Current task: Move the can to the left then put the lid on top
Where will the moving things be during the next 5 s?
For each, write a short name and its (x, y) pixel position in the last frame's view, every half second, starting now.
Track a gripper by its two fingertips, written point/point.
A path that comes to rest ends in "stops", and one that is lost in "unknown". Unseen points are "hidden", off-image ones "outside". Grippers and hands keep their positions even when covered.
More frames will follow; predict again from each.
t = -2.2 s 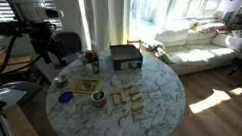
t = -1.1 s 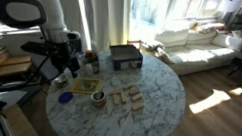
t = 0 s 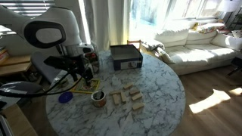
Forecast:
orange open can: (99, 99) (99, 99) (99, 99) (99, 99) (99, 99) (99, 99) (99, 99) (99, 99) (100, 98) (102, 97) (103, 95)
gripper: (89, 85)/(77, 81) (93, 89)/(87, 87) (98, 93)/(93, 90) (102, 96)/(97, 94) (101, 99)/(97, 97) (102, 99)/(98, 97) (102, 100)/(99, 98) (101, 100)/(100, 99) (100, 99)/(100, 99) (102, 97)/(102, 97) (103, 95)/(103, 94)

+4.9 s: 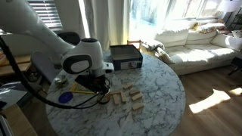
orange open can: (103, 95) (103, 94) (104, 94) (105, 94) (105, 94) (105, 94) (107, 94) (110, 94) stops
gripper: (103, 95)/(103, 95) (102, 93)/(102, 93) (106, 89)/(106, 89) (106, 90)/(106, 90) (105, 91)/(105, 91) (104, 92)/(104, 92) (108, 93)/(108, 92) (113, 94)/(109, 93) (111, 94)/(111, 94) (114, 95)/(110, 94) (111, 95)/(111, 95)

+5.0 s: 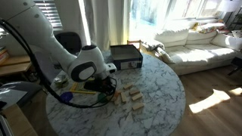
orange open can: (111, 94) (112, 94) (114, 92) (114, 90) (113, 87) (111, 84) (102, 87) (94, 97) (86, 101) (83, 103) (84, 103)
gripper: (111, 95)/(111, 95) (111, 95)/(111, 95) (115, 94)/(115, 94) (116, 89)/(116, 89) (114, 86)/(114, 86) (111, 84)/(111, 84) (104, 85)/(104, 85) (94, 97)/(94, 97) (84, 100)/(84, 100) (84, 100)/(84, 100) (90, 99)/(84, 98)

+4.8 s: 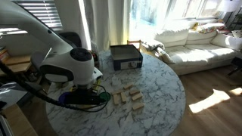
green plastic lid: (104, 97) (104, 97) (104, 97) (104, 97) (104, 97) (104, 97) (104, 97) (104, 96) (105, 93) (99, 95) (90, 96)
gripper: (87, 100)/(84, 100) (96, 94)/(85, 92) (106, 95)/(95, 90) (109, 101)/(99, 95) (111, 102)/(101, 95) (111, 104)/(104, 99) (108, 101)/(106, 100) (107, 101)/(107, 101) (112, 94)/(112, 94) (107, 97)/(107, 97) (97, 97)/(97, 97)

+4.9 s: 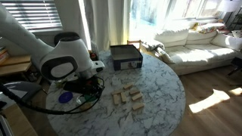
green plastic lid: (91, 96) (84, 97) (82, 98) (83, 98) stops
gripper: (98, 97)/(98, 97) (91, 97)/(91, 97) (89, 97)/(89, 97) (90, 97)/(90, 97) (90, 99)/(90, 99) (91, 99)/(91, 99) (91, 100)/(91, 100) (94, 100)/(88, 99) (97, 96)/(85, 93) (92, 89)/(79, 85) (85, 84)/(70, 79)

